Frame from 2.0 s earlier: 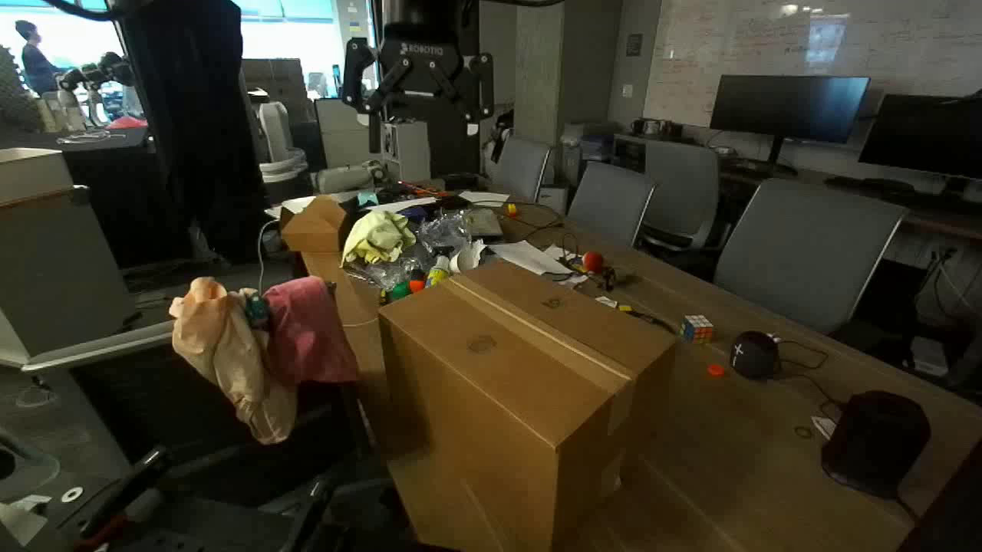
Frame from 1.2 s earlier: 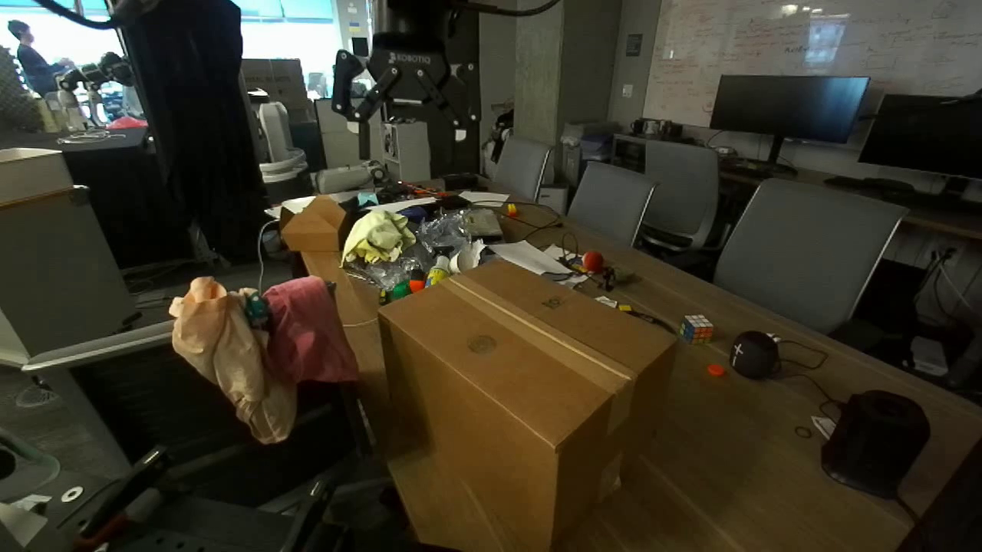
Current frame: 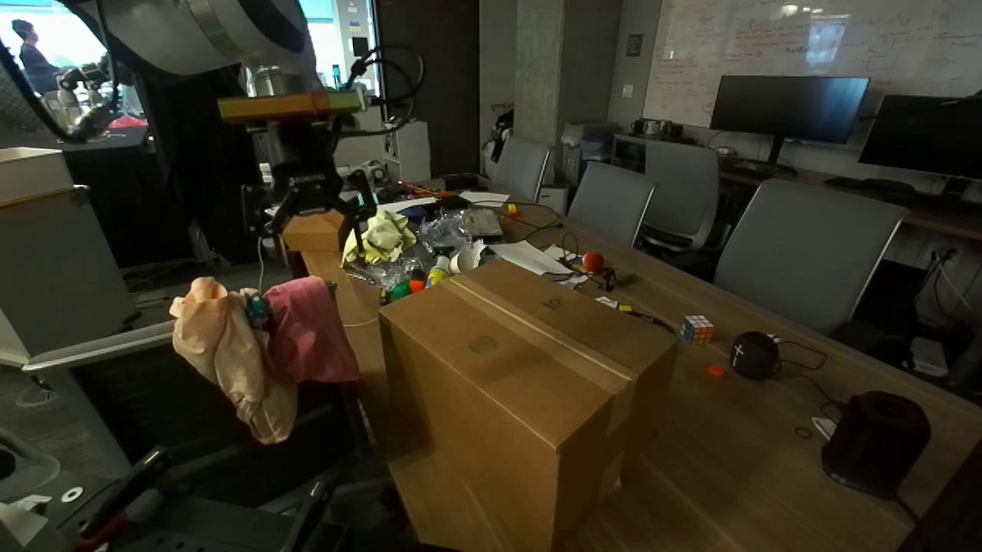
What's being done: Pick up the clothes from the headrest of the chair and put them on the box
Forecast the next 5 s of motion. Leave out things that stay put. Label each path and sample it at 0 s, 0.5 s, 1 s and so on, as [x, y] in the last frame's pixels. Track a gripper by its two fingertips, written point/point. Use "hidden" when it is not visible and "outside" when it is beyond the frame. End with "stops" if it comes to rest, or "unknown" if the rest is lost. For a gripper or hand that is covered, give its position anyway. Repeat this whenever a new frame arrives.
peach garment with teal patch: [235, 353] [235, 353] [235, 353] [235, 353] [235, 353] [236, 355] [238, 357] [242, 346] [249, 323] [255, 299] [288, 266]
gripper: [361, 251]/[290, 266] [334, 261]/[272, 274] [329, 252]/[276, 266] [300, 271]/[247, 289] [265, 279]/[210, 296] [255, 286]/[198, 301] [252, 317]/[194, 332] [238, 325]/[208, 333] [243, 310]/[237, 311] [265, 256]/[261, 257] [287, 209]/[283, 210]

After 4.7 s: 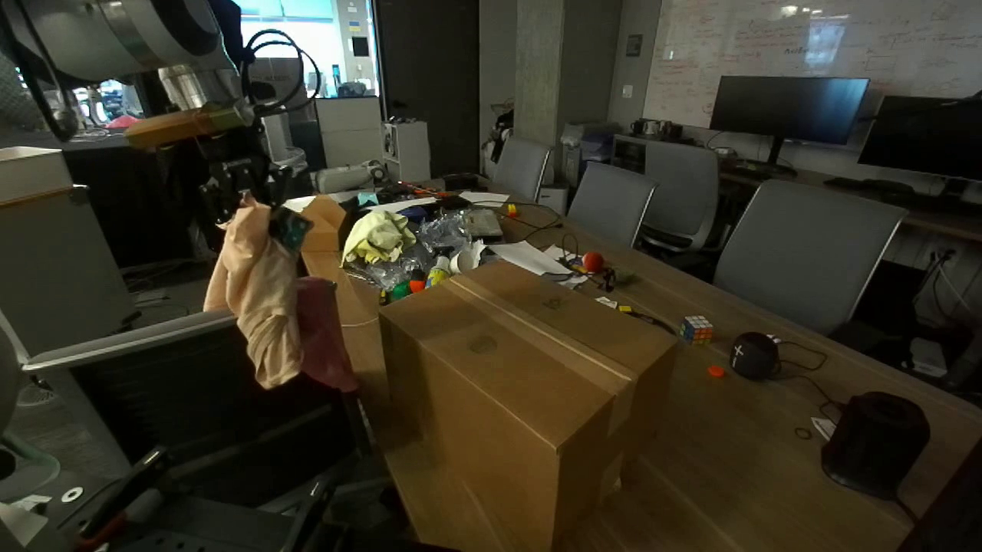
peach garment with teal patch: [258, 288] [315, 246] [371, 204] [449, 172] [489, 166] [524, 146] [554, 277] [557, 297] stops
gripper: [275, 233]/[270, 234] [304, 192]/[299, 193] [373, 158]/[369, 158] [450, 126]/[446, 125] [492, 117]/[488, 116] [521, 96]/[517, 94] [549, 112]/[526, 106] [491, 174]/[446, 167] [393, 231]/[342, 227] [316, 256]/[252, 260] [302, 265]/[231, 279]

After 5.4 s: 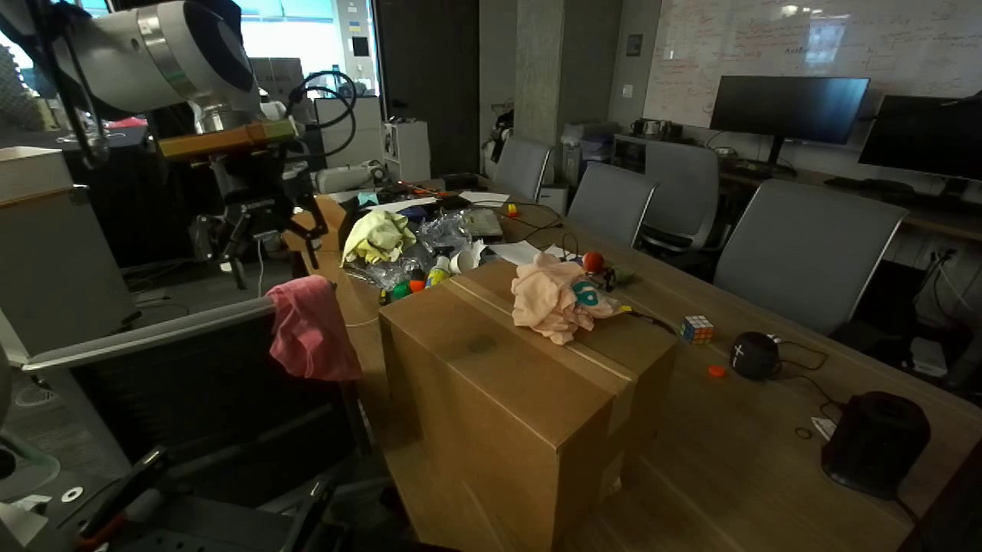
pink cloth: [311, 331] [311, 331] [311, 331] [311, 331] [312, 331] [312, 332] [312, 332] [307, 329] [305, 315] [350, 263] [395, 212]
gripper: [315, 267]/[249, 287] [323, 253]/[268, 274] [299, 261]/[245, 280] [276, 268]/[223, 287] [277, 267]/[226, 284] [287, 284]/[238, 299] [282, 290]/[261, 296] [279, 290]/[276, 291] [289, 257]/[286, 258] [304, 185]/[301, 186] [363, 133]/[360, 134]

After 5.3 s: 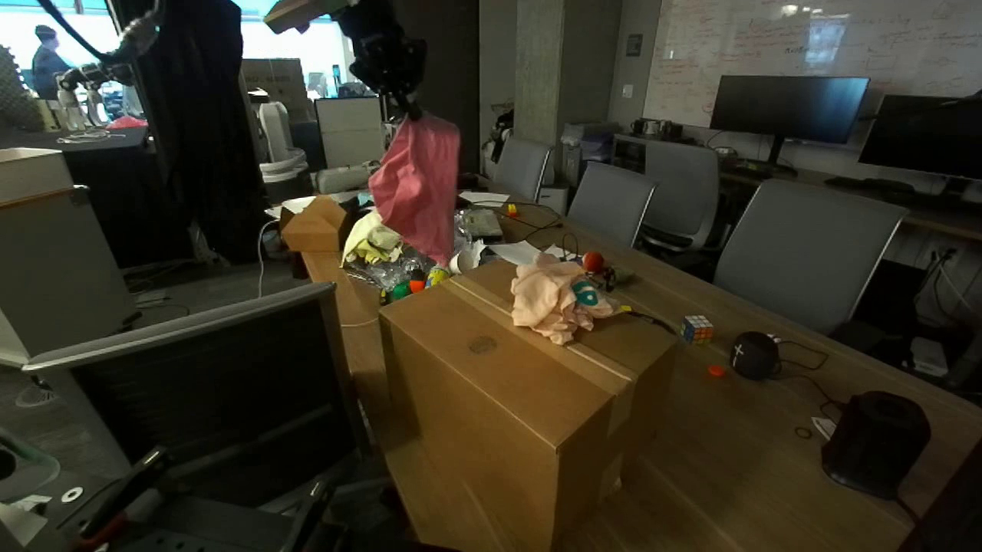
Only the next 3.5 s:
pink cloth: [419, 184] [496, 169] [533, 179] [535, 308] stops
gripper: [417, 117]/[415, 118] [503, 100]/[500, 100] [535, 67]/[526, 67] [541, 106]/[509, 106] [489, 173]/[440, 174] [452, 209]/[386, 217] [455, 205]/[384, 221] [466, 212]/[390, 227]

